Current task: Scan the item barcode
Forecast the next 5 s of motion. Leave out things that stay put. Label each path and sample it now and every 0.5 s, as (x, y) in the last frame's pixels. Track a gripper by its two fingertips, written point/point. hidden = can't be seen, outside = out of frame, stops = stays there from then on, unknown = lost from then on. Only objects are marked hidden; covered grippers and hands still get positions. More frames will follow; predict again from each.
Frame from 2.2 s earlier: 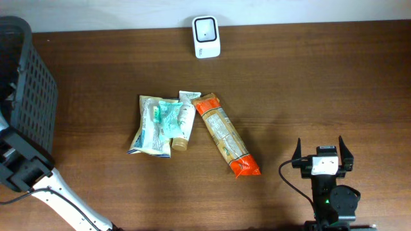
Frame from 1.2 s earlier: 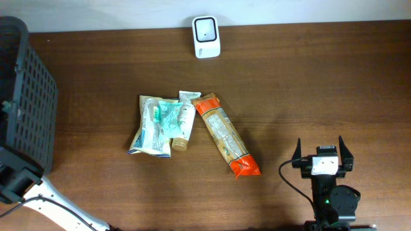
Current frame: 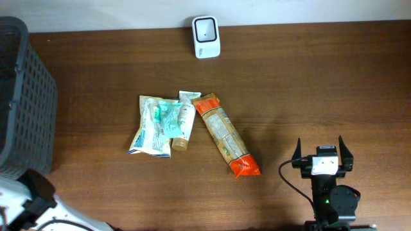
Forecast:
small green tissue pack: hidden (174, 85) (227, 79) (219, 55) (185, 32) (186, 37) (171, 49) (155, 61) (159, 52) (181, 28) (192, 30)
robot's left gripper: outside (164, 82)/(164, 82) (219, 76)/(219, 76) (197, 48)/(197, 48) (175, 25)/(175, 25) (164, 25)/(179, 30) (147, 53)/(169, 50) (156, 66)/(167, 61) (159, 64)/(161, 63) (198, 20)/(201, 21) (187, 29)/(190, 30)

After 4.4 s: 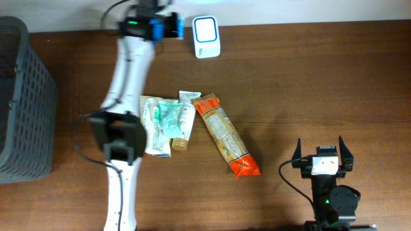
small green tissue pack: (179, 28) (189, 29) (199, 31) (206, 39) (267, 85) (296, 120) (303, 130) (311, 140) (313, 142) hidden (313, 142)
orange spaghetti packet: (226, 135) (226, 135) (226, 135) (226, 135) (226, 135) (226, 135) (226, 135) (226, 135) (226, 135) (224, 138) (215, 148)
robot's left gripper: (175, 22)/(179, 22) (187, 35)/(189, 36) (198, 29)/(201, 30) (207, 38)/(209, 39) (272, 85)/(274, 86) (252, 68)/(273, 76) (78, 44)/(112, 36) (68, 46)/(102, 37) stops
robot's right gripper: (300, 139)/(338, 137) (300, 139)/(338, 137) (300, 139)/(338, 137) (300, 139)/(338, 137) (300, 139)/(338, 137) (300, 139)/(338, 137) (289, 141)/(325, 133) (280, 101)/(311, 90) (223, 133)/(241, 128) (229, 144)/(229, 144) (223, 143)/(241, 142)

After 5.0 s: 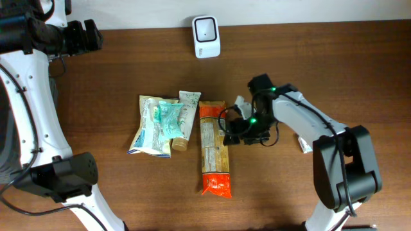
orange spaghetti packet: (215, 148) (222, 143) (229, 138) (236, 133) (230, 132) (228, 124) (232, 83) (229, 34) (226, 17) (222, 22) (235, 32)
robot's right gripper: (223, 143)/(241, 142) (212, 157)/(218, 157) (243, 125)/(244, 125) (219, 133)/(242, 122) (234, 146)/(249, 142) (233, 142)/(234, 142) (221, 123)/(222, 123) (236, 18)/(236, 18) (252, 26)/(252, 26) (239, 29)/(239, 29) (241, 24)/(241, 23)

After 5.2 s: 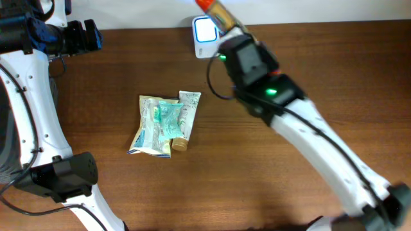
small green tissue pack: hidden (316, 142) hidden (365, 165) stops
orange spaghetti packet: (240, 37) (298, 130) (333, 134) (347, 136) stops
teal pouch: (170, 119) (170, 119) (170, 119) (170, 119) (170, 119) (213, 107) (245, 112) (245, 123) (243, 123) (240, 123) (238, 125)
white tube with gold cap: (185, 120) (185, 120) (185, 120) (185, 120) (185, 120) (190, 120) (194, 121) stops
robot's right gripper: (255, 54)/(256, 54) (299, 143)/(299, 143) (310, 103)/(339, 117) (166, 96)/(187, 93) (162, 108)/(177, 103) (212, 97)/(213, 97) (240, 104)/(259, 101) (259, 124)/(259, 124) (244, 123)/(246, 123) (237, 127)/(254, 131) (235, 112)/(244, 111)

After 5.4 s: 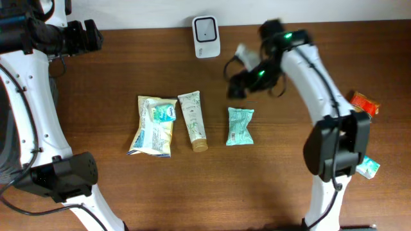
teal pouch: (240, 126) (240, 127) (231, 133) (228, 89) (220, 38) (206, 7) (215, 21) (232, 74) (260, 94) (290, 106) (321, 118)
robot's right gripper: (229, 96)/(250, 87) (231, 127)/(242, 113) (236, 131)/(237, 130) (241, 79)/(241, 79) (209, 29)/(209, 29) (214, 5)/(214, 5) (216, 11)/(216, 10) (229, 74)/(230, 74) (330, 113)/(342, 118) (234, 98)/(258, 96) (193, 116)/(213, 115)

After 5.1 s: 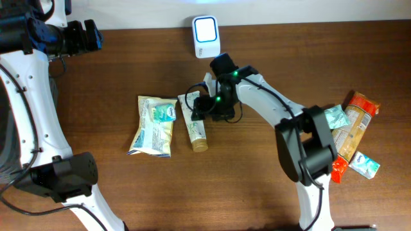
white tube with gold cap: (194, 121) (213, 112) (231, 104) (235, 104) (229, 110) (226, 115) (234, 107) (246, 94) (242, 90) (239, 87) (240, 87)
robot's right gripper: (191, 119)/(210, 118) (194, 122)/(194, 122) (241, 108)/(241, 107) (195, 132)/(217, 115) (234, 93)/(250, 93) (221, 110)/(233, 109) (215, 135)/(235, 130) (231, 94)/(253, 100) (223, 99)/(231, 102) (229, 109)/(243, 112) (239, 82)/(245, 86)

